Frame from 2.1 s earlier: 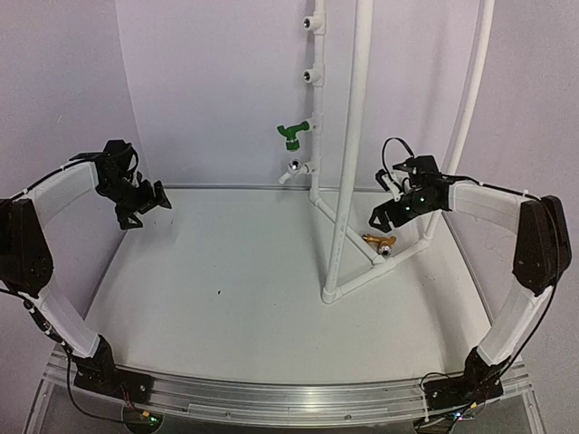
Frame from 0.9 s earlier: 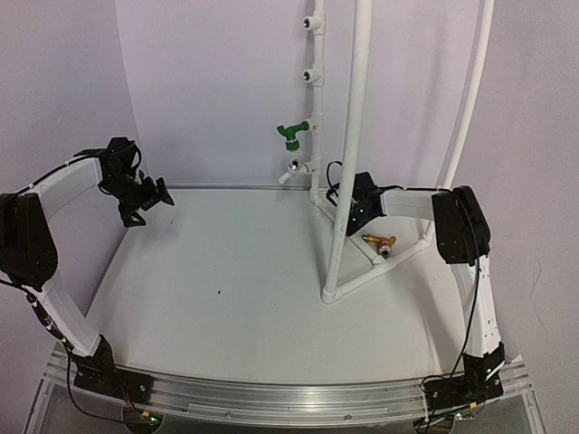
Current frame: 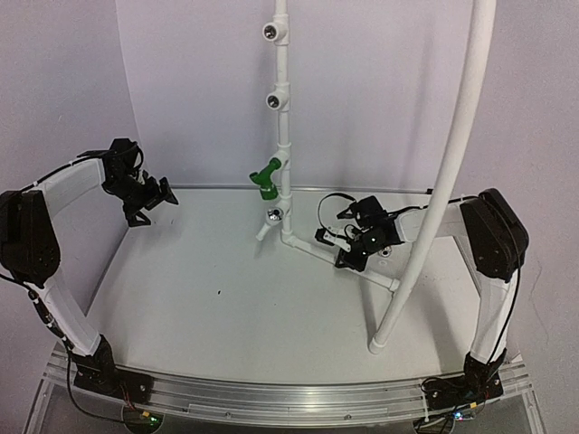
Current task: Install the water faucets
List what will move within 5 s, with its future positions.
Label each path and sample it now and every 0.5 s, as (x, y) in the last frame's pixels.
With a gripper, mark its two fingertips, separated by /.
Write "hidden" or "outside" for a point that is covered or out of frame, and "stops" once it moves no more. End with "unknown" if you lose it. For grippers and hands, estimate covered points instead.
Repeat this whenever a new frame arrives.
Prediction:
white pipe frame with taps: (384, 167) (395, 171) (369, 168) (365, 165) (366, 164) (366, 164) (366, 164) (367, 164) (375, 166) (387, 170) (389, 172)
left gripper: (151, 223)/(179, 203) (153, 221)/(180, 201) (154, 216)/(181, 196) (187, 200)/(211, 181) (225, 184)/(246, 166) (227, 178)/(248, 164) (232, 176)/(252, 165) (252, 172)/(262, 165) (274, 166)/(278, 162) (293, 170)/(294, 165) (288, 171)/(292, 167)
right gripper: (352, 270)/(337, 266) (350, 276)/(334, 273) (334, 268)/(323, 264) (339, 265)/(331, 260) (352, 267)/(345, 260) (351, 273)/(343, 264) (357, 283)/(348, 275) (367, 294)/(359, 292) (373, 306)/(366, 303) (378, 305)/(371, 303) (374, 264)/(368, 261)

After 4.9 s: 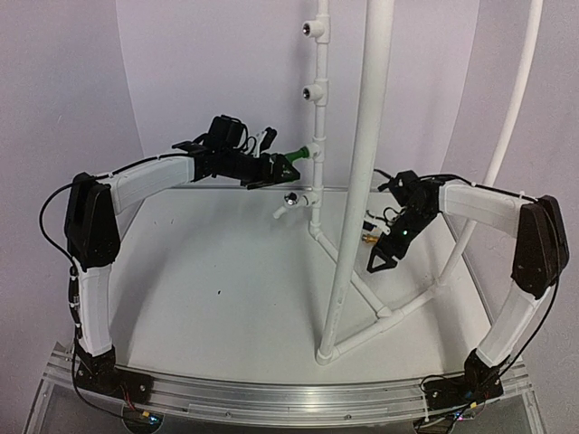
orange faucet: (382, 243) (382, 243) (382, 243) (374, 232) (354, 191) (321, 230) (291, 259) (281, 268) stops
left gripper: (297, 179)/(300, 175) (262, 148)/(269, 145) (261, 160)/(267, 155) (245, 170)/(257, 163) (233, 204)/(245, 196) (276, 234)/(287, 228) (287, 248)/(297, 238) (284, 261)/(293, 250) (285, 259)/(292, 250) (288, 260)/(295, 254) (286, 268)/(294, 263)
right gripper: (374, 272)/(367, 269) (376, 241)/(370, 237) (376, 246)/(369, 242) (372, 231)/(367, 227) (363, 191)/(358, 185) (328, 230)/(326, 223) (317, 236)/(312, 229) (318, 233)/(313, 228) (341, 221)/(335, 215) (351, 215)/(345, 208) (348, 216)/(342, 209)

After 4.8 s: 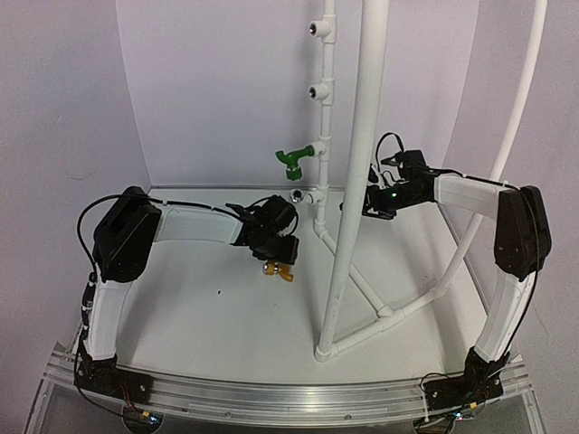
orange faucet: (281, 268) (275, 276) (270, 284) (269, 288) (274, 294) (276, 295) (276, 295) (275, 289) (273, 260) (269, 224) (268, 218)
left gripper: (288, 265)/(296, 260) (282, 274)/(291, 269) (277, 283)/(287, 277) (275, 289)/(286, 284) (294, 294)/(305, 291) (271, 279)/(286, 269) (245, 264)/(257, 251) (223, 253)/(234, 239) (213, 246)/(237, 231) (236, 239)/(260, 223) (252, 231)/(272, 215)
right gripper: (348, 215)/(342, 208) (347, 218)/(341, 210) (346, 220)/(340, 212) (347, 224)/(341, 217) (347, 238)/(342, 231) (326, 269)/(321, 265) (306, 294)/(303, 283) (291, 305)/(291, 287) (288, 275)/(287, 259) (284, 242)/(282, 227) (283, 235)/(281, 220)

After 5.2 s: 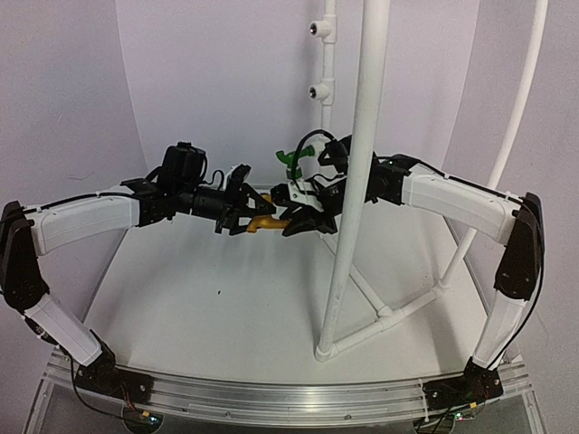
white pipe frame with taps: (390, 171) (390, 171) (390, 171) (390, 171) (390, 171) (390, 171) (390, 171) (390, 171) (390, 170) (399, 175) (403, 177)
orange faucet: (268, 217) (268, 214) (268, 212) (263, 208) (243, 196) (228, 190) (218, 187) (217, 184) (215, 181) (218, 167) (237, 143)
left gripper: (257, 228)/(276, 212) (274, 227)/(282, 214) (277, 227)/(283, 214) (274, 221)/(278, 212) (253, 209)/(258, 199) (239, 203)/(244, 193) (229, 199)/(234, 190) (227, 196)/(233, 187) (226, 193)/(232, 184) (229, 180)/(234, 170) (250, 154)/(253, 144)
right gripper: (282, 234)/(280, 219) (281, 232)/(281, 215) (282, 231)/(281, 214) (295, 235)/(292, 213) (353, 252)/(347, 232) (350, 240)/(344, 226) (323, 158)/(331, 156) (312, 126)/(327, 124) (313, 114)/(323, 114) (327, 118)/(337, 118) (328, 120)/(337, 119)

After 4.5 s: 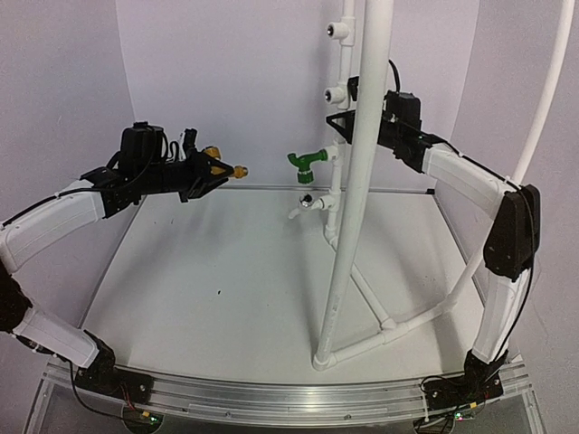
white pipe frame with taps: (399, 175) (403, 177) (407, 180) (400, 181) (374, 180) (364, 180) (359, 180) stops
orange faucet: (218, 167) (237, 143) (257, 119) (261, 102) (242, 89) (240, 90) (245, 95) (247, 99) (246, 102) (248, 112) (246, 110)
left gripper: (229, 180)/(234, 170) (250, 154)/(253, 144) (270, 129)/(272, 118) (275, 110)/(276, 100) (257, 98)/(259, 87) (255, 98)/(257, 87) (259, 104)/(260, 92) (260, 108)/(261, 95) (260, 110)/(261, 96) (261, 119)/(261, 107) (259, 117)/(259, 104)
right gripper: (327, 118)/(337, 118) (328, 120)/(337, 119) (329, 122)/(338, 120) (322, 123)/(332, 120) (302, 121)/(311, 119) (292, 121)/(301, 118) (285, 121)/(294, 118) (283, 121)/(292, 118) stops

